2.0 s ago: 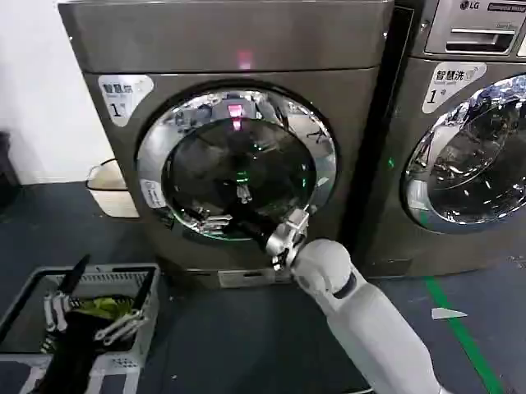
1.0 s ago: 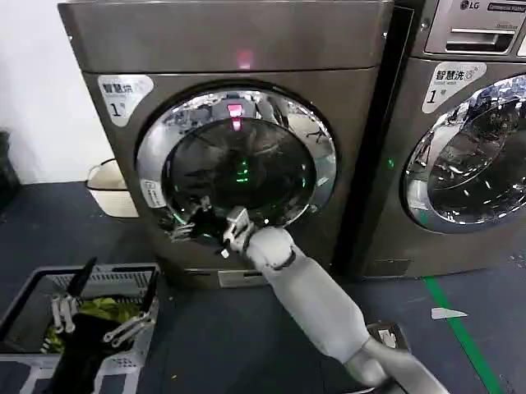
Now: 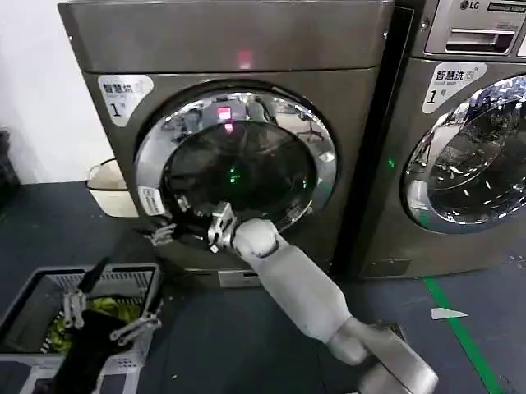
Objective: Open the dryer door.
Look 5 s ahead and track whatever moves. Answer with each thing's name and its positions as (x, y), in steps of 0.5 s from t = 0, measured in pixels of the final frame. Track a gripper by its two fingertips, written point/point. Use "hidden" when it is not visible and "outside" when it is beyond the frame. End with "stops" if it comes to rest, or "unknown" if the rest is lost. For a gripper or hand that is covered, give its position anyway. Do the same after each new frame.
round chrome-rimmed glass dryer door: (236, 167) (234, 176) (235, 187) (237, 201) (243, 214) (247, 220) (261, 225) (296, 238) (331, 250) (380, 249) (431, 233)
left gripper: (108, 258)/(167, 277) (66, 251)/(123, 266) (34, 249)/(87, 262) (45, 233)/(88, 246) (71, 207)/(106, 223) (115, 196)/(143, 219) (173, 210)/(198, 240) (222, 222)/(245, 256) (271, 233)/(293, 273) (324, 235)/(347, 275) (381, 225)/(406, 264)
right gripper: (135, 231)/(164, 192) (140, 258)/(164, 211) (144, 281)/(166, 227) (165, 306)/(175, 245) (192, 328)/(193, 266) (235, 325)/(231, 269) (275, 300)/(270, 254) outside outside outside outside

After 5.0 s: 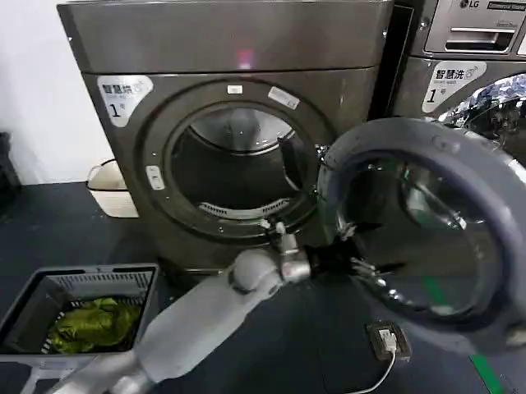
round chrome-rimmed glass dryer door: (431, 233) (438, 204) (437, 200) stops
left gripper: (381, 225)/(406, 264) (407, 213)/(436, 251) (407, 209)/(434, 245) (401, 203)/(429, 238) (371, 212)/(399, 256) (279, 242)/(300, 286) (182, 272)/(191, 314) (122, 287)/(115, 326) (83, 301)/(72, 338) (75, 302)/(63, 336) (68, 302)/(53, 334)

